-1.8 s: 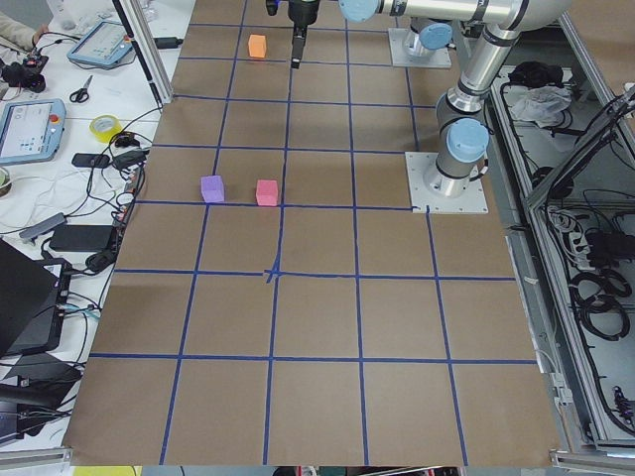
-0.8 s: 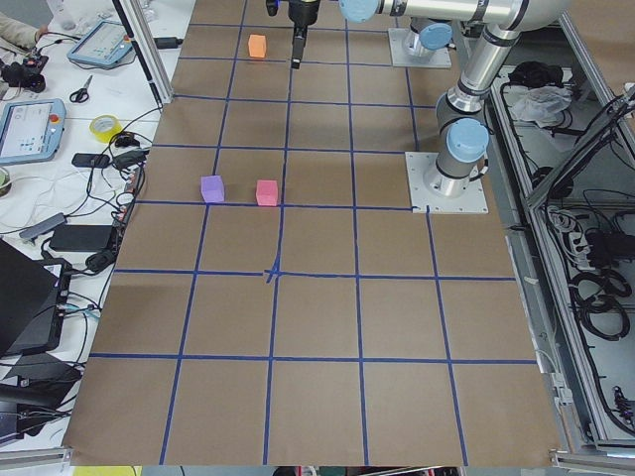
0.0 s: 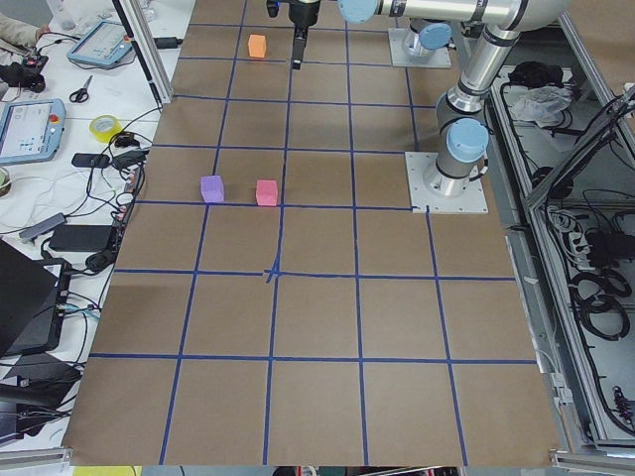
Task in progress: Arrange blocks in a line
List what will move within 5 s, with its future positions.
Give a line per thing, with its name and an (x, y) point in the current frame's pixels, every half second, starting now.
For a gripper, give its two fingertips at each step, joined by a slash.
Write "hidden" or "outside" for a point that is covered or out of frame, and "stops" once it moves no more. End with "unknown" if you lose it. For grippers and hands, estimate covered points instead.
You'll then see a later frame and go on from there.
orange block: (257, 46) (257, 46) (257, 46) (257, 46) (257, 46) (254, 59) (250, 74) (248, 87) (252, 92) (256, 98) (256, 99)
robot's left gripper: (296, 70)/(298, 51) (295, 70)/(298, 51) (295, 69)/(298, 50) (295, 70)/(298, 51) (295, 71)/(298, 52) (294, 72)/(296, 53) (294, 73)/(296, 54) (290, 83)/(293, 63) (288, 91)/(291, 71) stops
robot's right gripper: outside (256, 23)/(259, 11) (252, 41)/(255, 29) (253, 50)/(257, 39) (258, 55)/(261, 47) (254, 57)/(255, 49) (249, 78)/(248, 69) (251, 97)/(249, 88) (255, 106)/(254, 96) stops

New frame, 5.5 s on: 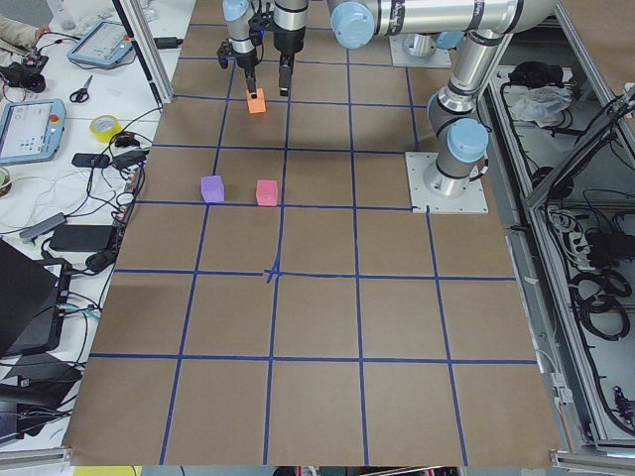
orange block: (256, 100) (256, 100) (256, 100) (256, 100) (256, 100) (256, 100) (256, 100) (257, 99) (255, 104) (251, 119) (244, 140)
robot's left gripper: (284, 96)/(286, 76) (278, 95)/(278, 74) (268, 88)/(267, 69) (260, 93)/(257, 75) (256, 99)/(252, 81) (256, 107)/(251, 90) (256, 108)/(251, 91) (256, 109)/(254, 97) (256, 108)/(254, 97) (248, 125)/(246, 114) (241, 148)/(241, 136)
robot's right gripper: (256, 99)/(255, 85) (257, 49)/(258, 35) outside outside stops

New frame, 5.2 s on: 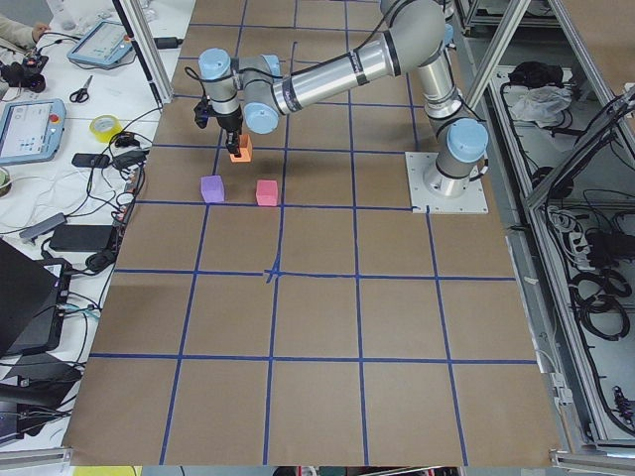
orange block: (241, 149) (238, 170) (238, 180) (239, 186) stops
robot's left gripper: (238, 157)/(240, 145) (234, 177)/(237, 164) (234, 189)/(237, 175) (236, 194)/(238, 181) (238, 197)/(241, 184) (237, 199)/(240, 185) (234, 196)/(238, 181) (237, 183)/(241, 166) (252, 135)/(257, 118) (277, 81)/(281, 66) (287, 66)/(290, 51)

